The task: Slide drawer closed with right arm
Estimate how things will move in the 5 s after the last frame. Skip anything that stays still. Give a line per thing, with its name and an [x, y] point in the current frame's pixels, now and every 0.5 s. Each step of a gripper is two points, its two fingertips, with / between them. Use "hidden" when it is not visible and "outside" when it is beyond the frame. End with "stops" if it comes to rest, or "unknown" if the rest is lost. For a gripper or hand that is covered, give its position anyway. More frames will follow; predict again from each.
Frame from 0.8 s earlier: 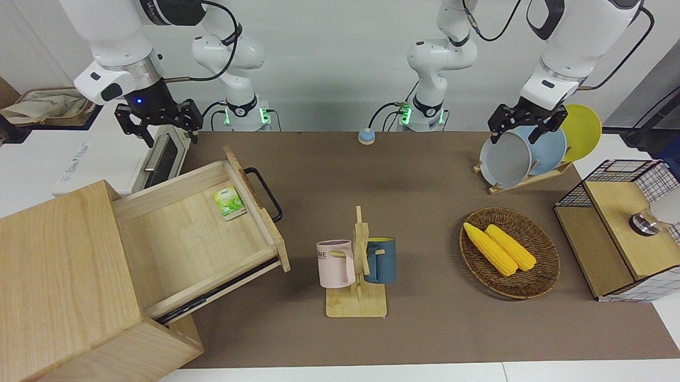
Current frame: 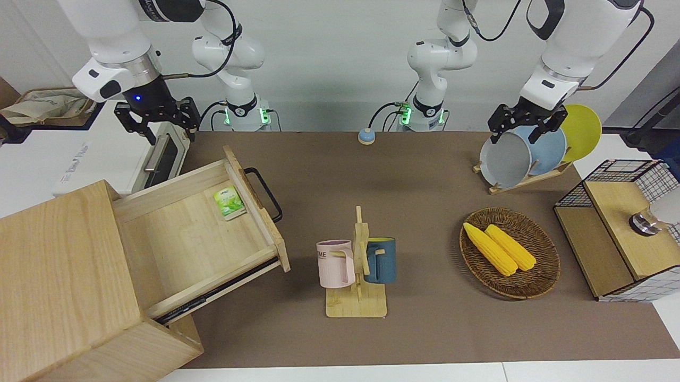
wooden drawer with black handle: [194, 235] [194, 235] [194, 235] [194, 235] [194, 235] [194, 235] [194, 235] [194, 235] [194, 235] [189, 237] [180, 241]
small green packet: [228, 203] [228, 203] [228, 203] [228, 203] [228, 203] [228, 203] [228, 203] [228, 203] [228, 203] [223, 205] [214, 209]
robot's right gripper: [156, 142]/[190, 139] [172, 141]/[174, 141] [172, 138]/[172, 137] [197, 118]/[198, 118] [260, 112]/[260, 112] [290, 138]/[291, 138] [310, 160]/[311, 160] [310, 177]/[310, 177] [290, 192]/[290, 192] [276, 203]/[277, 203] [270, 216]/[270, 216]

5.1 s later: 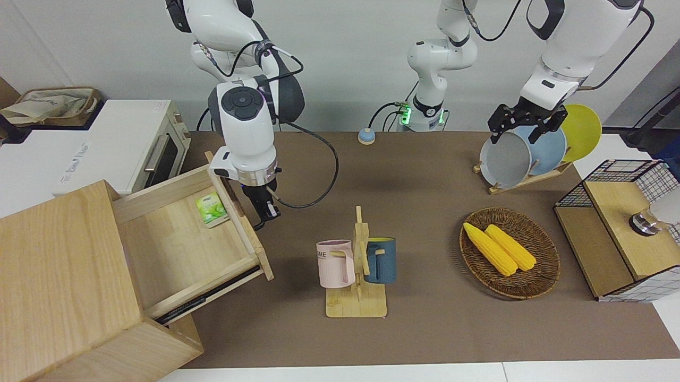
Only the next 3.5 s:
wooden drawer with black handle: [177, 242] [159, 251] [132, 263] [94, 281] [81, 288] stops
small green packet: [211, 210] [192, 218] [163, 230] hidden hidden hidden hidden hidden
robot's right gripper: [265, 219]/[266, 219] [250, 231]/[250, 231] [223, 238]/[223, 238] [186, 252]/[186, 253] [174, 261]/[174, 262] [184, 261]/[184, 261] [231, 223]/[231, 223] [226, 177]/[226, 177]

